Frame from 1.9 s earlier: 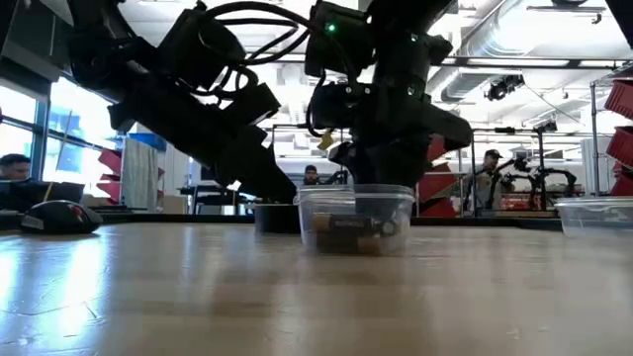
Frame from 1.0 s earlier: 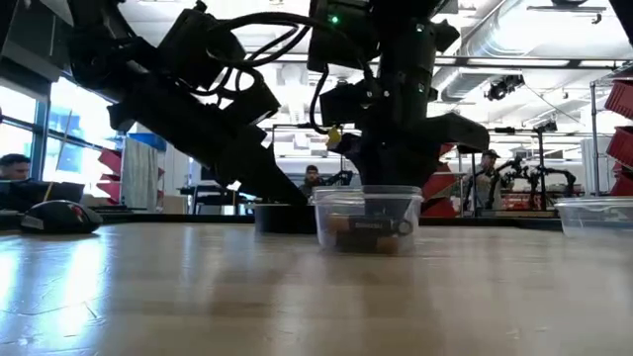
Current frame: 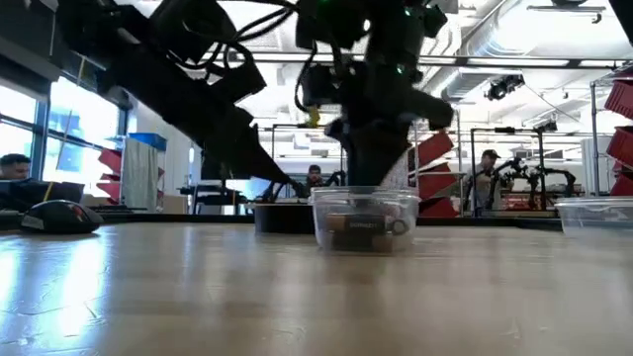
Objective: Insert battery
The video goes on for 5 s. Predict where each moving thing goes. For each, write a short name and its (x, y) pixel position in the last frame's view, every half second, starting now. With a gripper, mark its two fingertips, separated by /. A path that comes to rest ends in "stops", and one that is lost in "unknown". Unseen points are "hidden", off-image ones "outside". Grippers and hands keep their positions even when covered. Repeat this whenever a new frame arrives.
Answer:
copper and black AA battery: (368, 205) (349, 140) (334, 152) (334, 172) (329, 169) (324, 166) (320, 166) (316, 175) (301, 167) (290, 155) hidden
left gripper: (292, 181)/(288, 183) (291, 181)/(287, 183) (290, 183)/(285, 185) (285, 204)/(279, 206) (273, 203)/(267, 205) (258, 206)/(252, 207) (259, 199)/(255, 201) (272, 188)/(268, 191) (287, 172)/(281, 178) (292, 151)/(285, 162) (289, 129)/(287, 144)
right gripper: (358, 201)/(367, 201) (331, 135)/(338, 137) (318, 145)/(325, 149) (319, 163)/(325, 166) (314, 158)/(320, 163) (307, 154)/(314, 159) (305, 155)/(313, 161) (303, 166)/(313, 171) (290, 157)/(301, 163) (271, 134)/(280, 140) (250, 113)/(259, 121)

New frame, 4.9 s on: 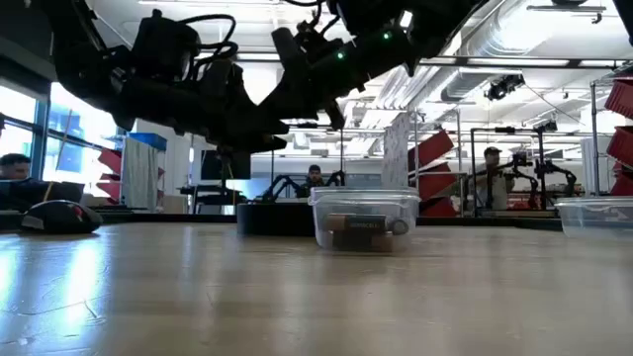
round black device: (302, 220) (302, 220) (302, 220) (302, 220) (301, 220) (270, 220) (236, 220) (211, 220) stops
left gripper: (290, 129)/(287, 144) (288, 133)/(287, 143) (283, 155)/(278, 163) (248, 165)/(243, 169) (231, 178)/(226, 181) (236, 184)/(230, 187) (239, 192)/(232, 195) (234, 201)/(225, 202) (221, 203)/(213, 204) (214, 205)/(205, 205) (207, 193)/(202, 193)
right gripper: (250, 113)/(259, 121) (248, 114)/(257, 122) (254, 116)/(267, 129) (364, 163)/(369, 168) (374, 206)/(385, 208) (349, 205)/(361, 208) (318, 202)/(330, 206) (289, 191)/(298, 197) (276, 175)/(282, 182) (270, 169)/(276, 176) (270, 170)/(276, 177)

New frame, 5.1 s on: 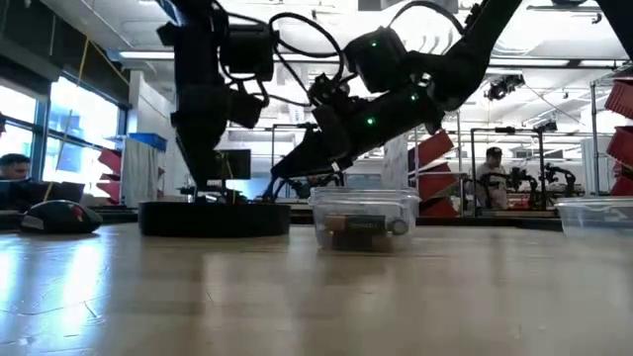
copper and black AA battery: (217, 201) (217, 201) (217, 201) (216, 200) (214, 199) (209, 194) (211, 186) (207, 194) (209, 198) stops
round black device: (215, 220) (215, 220) (215, 220) (214, 220) (211, 220) (202, 221) stops
left gripper: (206, 190)/(201, 190) (224, 180)/(209, 184) (221, 200)/(201, 204) (216, 201)/(201, 204) (206, 203)/(199, 205) (197, 200)/(191, 201) (196, 192)/(190, 193) (193, 201)/(187, 201) (199, 204)/(191, 204) (203, 201)/(196, 201) (214, 191)/(206, 191)

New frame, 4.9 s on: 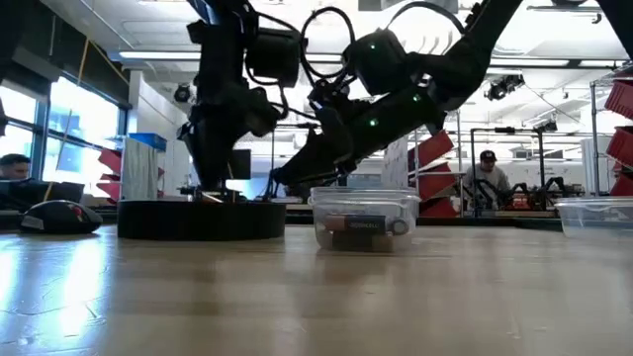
left gripper: (216, 191)/(208, 191) (208, 192)/(200, 192) (200, 192)/(192, 193) (199, 194)/(191, 195) (206, 198)/(198, 198) (212, 200)/(205, 200) (221, 198)/(214, 198) (216, 198)/(209, 198) (218, 202)/(211, 202) (223, 203)/(216, 203) (237, 204)/(230, 204)

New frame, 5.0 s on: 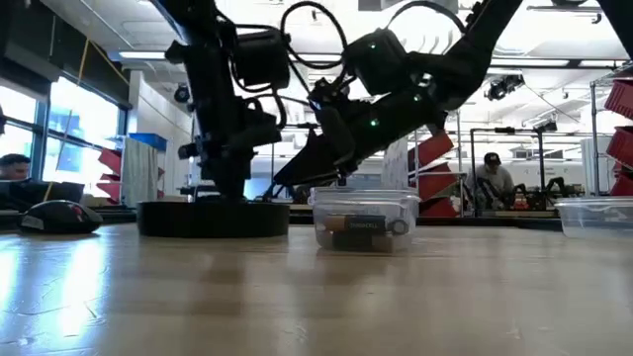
left gripper: (237, 204)/(230, 204) (272, 146)/(267, 148) (252, 124)/(248, 128) (252, 113)/(248, 118) (242, 88)/(238, 93) (238, 84)/(235, 89) (235, 83)/(232, 88) (220, 96)/(216, 101) (195, 142)/(190, 147) (196, 176)/(190, 181) (205, 183)/(198, 188)
right gripper: (273, 178)/(279, 184) (262, 167)/(267, 174) (220, 200)/(226, 205) (212, 205)/(223, 209) (208, 207)/(222, 211) (205, 207)/(219, 211) (206, 206)/(219, 210) (208, 204)/(219, 208) (215, 201)/(224, 207) (225, 203)/(237, 208) (227, 206)/(242, 210)

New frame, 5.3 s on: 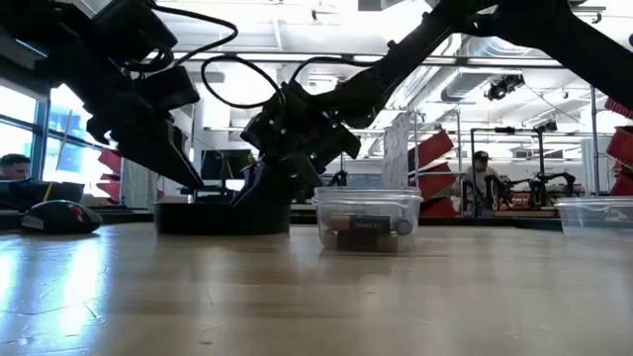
round black device: (222, 219) (227, 219) (229, 219) (227, 219) (220, 219) (226, 219) (230, 217) (239, 216) (251, 219) stops
left gripper: (205, 184)/(198, 189) (206, 185)/(199, 190) (211, 207)/(201, 209) (219, 208)/(208, 210) (219, 208)/(208, 210) (221, 207)/(210, 209) (225, 203)/(215, 206) (237, 185)/(228, 189) (245, 170)/(238, 175) (235, 191)/(226, 194) (226, 207)/(217, 210)
right gripper: (228, 206)/(243, 210) (233, 207)/(247, 210) (236, 206)/(248, 210) (241, 203)/(251, 207) (250, 202)/(261, 207) (260, 207)/(277, 213) (259, 207)/(277, 213) (264, 207)/(281, 212) (266, 200)/(281, 205) (260, 183)/(270, 188) (254, 170)/(261, 175)

